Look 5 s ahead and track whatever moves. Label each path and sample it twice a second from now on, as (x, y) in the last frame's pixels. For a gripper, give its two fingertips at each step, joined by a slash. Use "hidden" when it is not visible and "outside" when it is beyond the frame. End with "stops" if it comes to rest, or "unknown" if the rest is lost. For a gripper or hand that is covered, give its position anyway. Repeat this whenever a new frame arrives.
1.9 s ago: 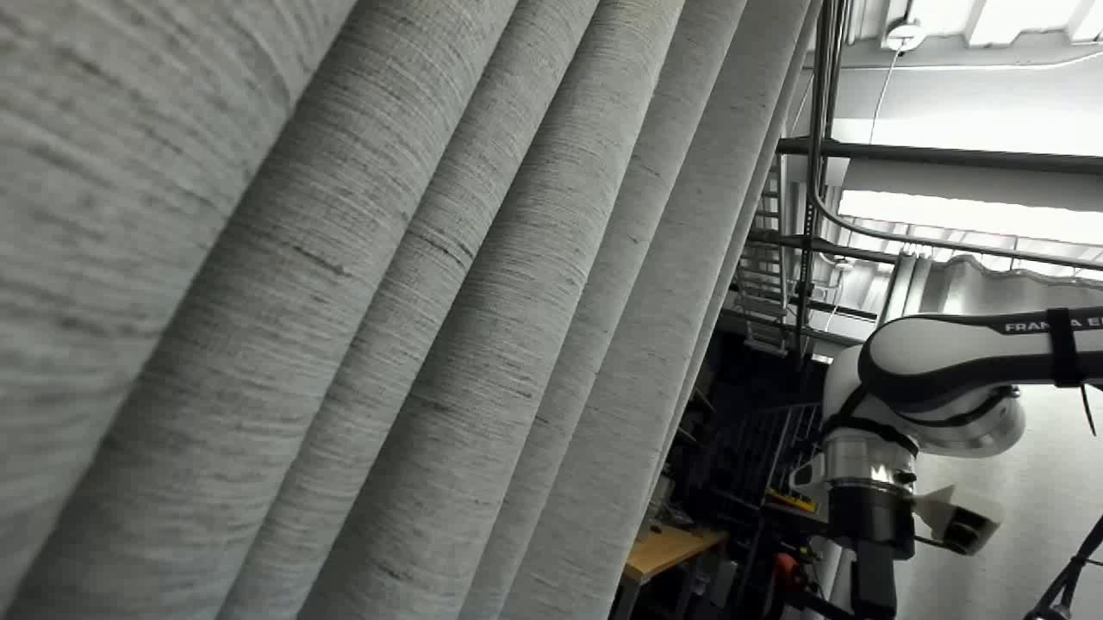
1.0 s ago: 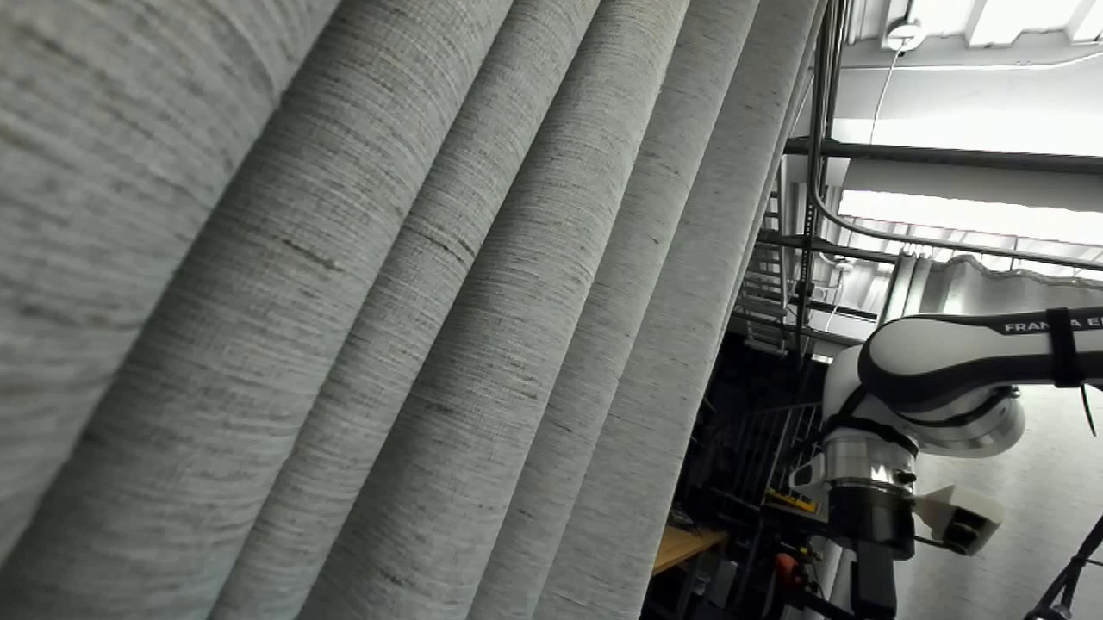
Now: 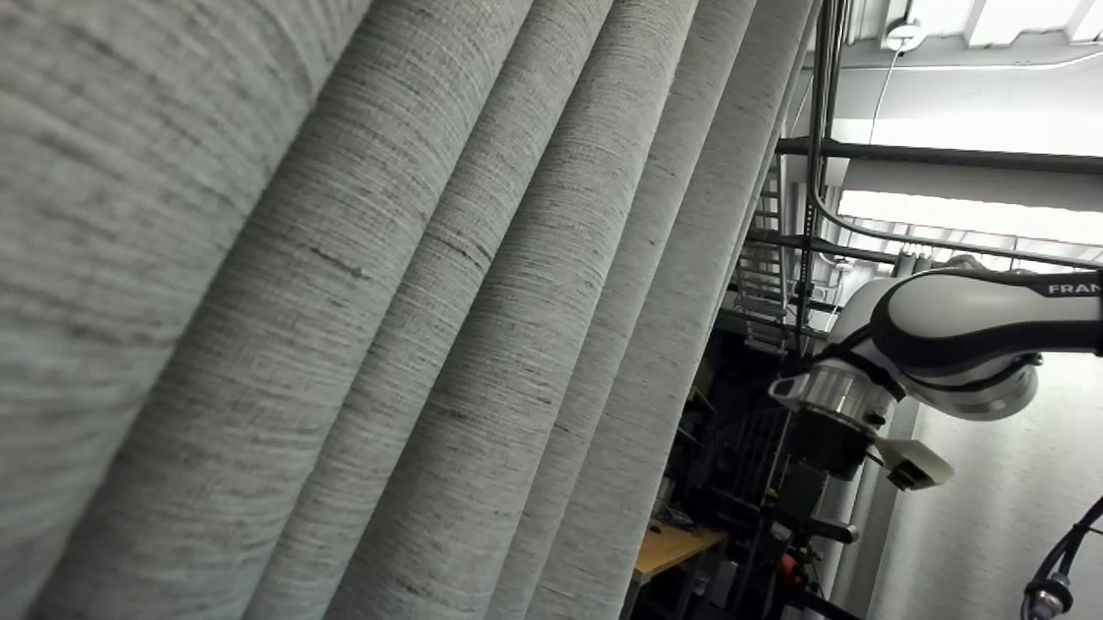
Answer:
gripper: (775, 557)/(771, 563) (740, 471)/(728, 474) (735, 459)/(721, 458) (736, 394)/(714, 371) (755, 317)/(733, 289) (798, 238)/(778, 203) (813, 211)/(795, 173) (812, 213)/(793, 175) (797, 252)/(775, 218) (776, 301)/(751, 269) (771, 307)/(746, 275)

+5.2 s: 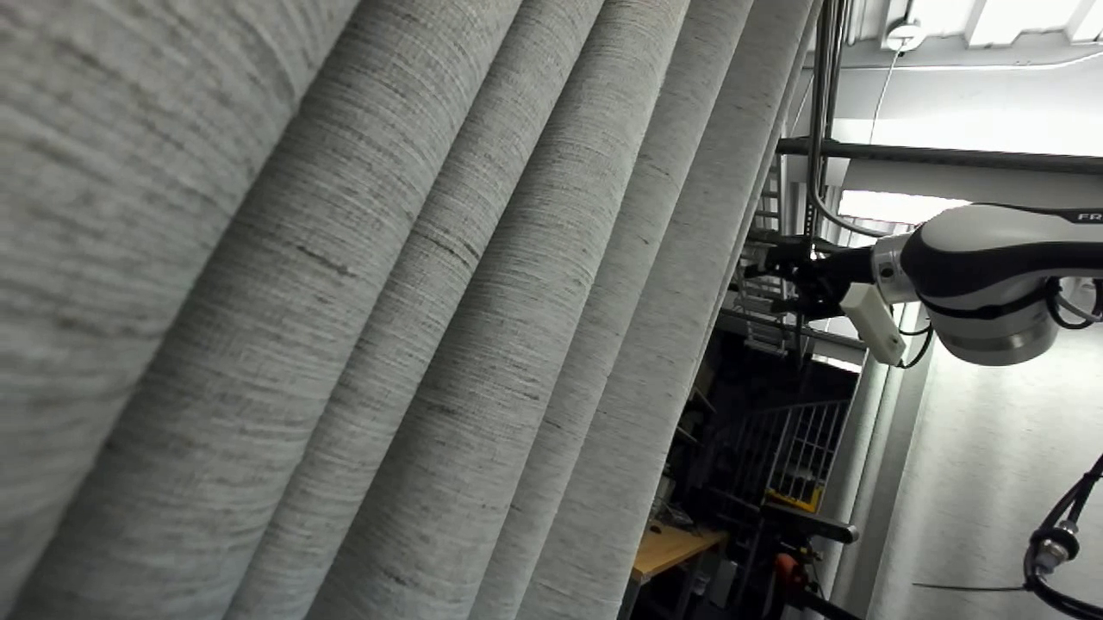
gray pleated curtain: (367, 286) (370, 288) (370, 288) (369, 288) (369, 288) (363, 285) (358, 283) (354, 281) (357, 283) (353, 282) (346, 279)
gripper: (771, 307)/(746, 275) (771, 307)/(746, 275) (771, 307)/(746, 275) (771, 307)/(746, 275) (765, 315)/(739, 284) (694, 376)/(665, 351) (651, 365)/(635, 349) (649, 364)/(648, 363) (625, 365)/(625, 365) (576, 334)/(576, 333) (548, 264)/(548, 264)

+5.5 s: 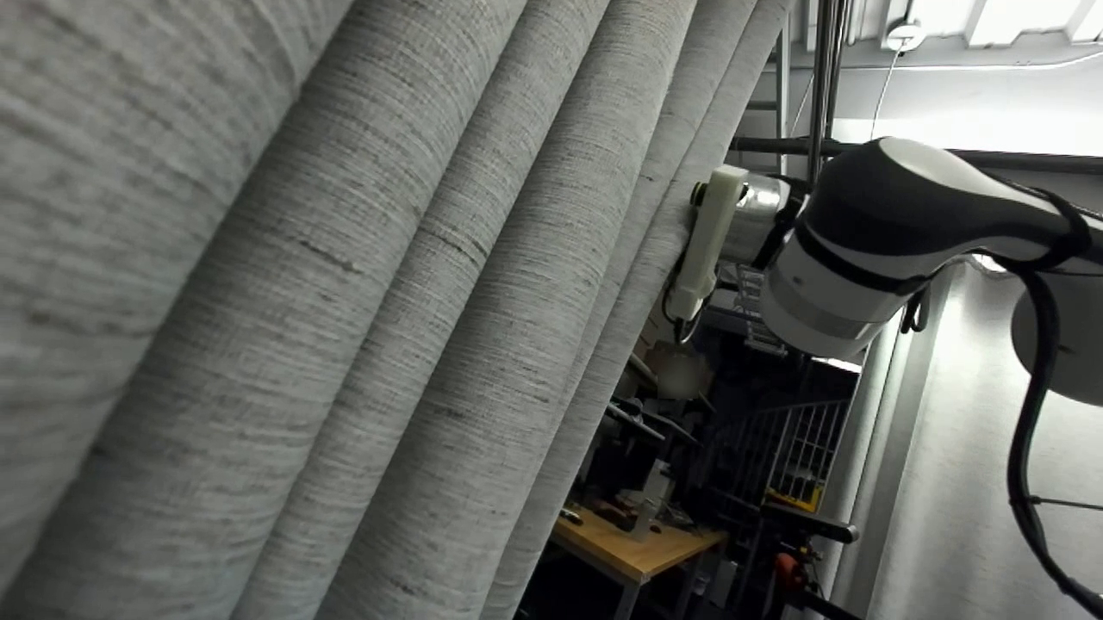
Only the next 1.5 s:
gray pleated curtain: (338, 276) (347, 278) (355, 281) (364, 284)
gripper: (541, 173)/(541, 173) (565, 101)/(566, 100) (565, 94)/(565, 93) (567, 58)/(568, 57)

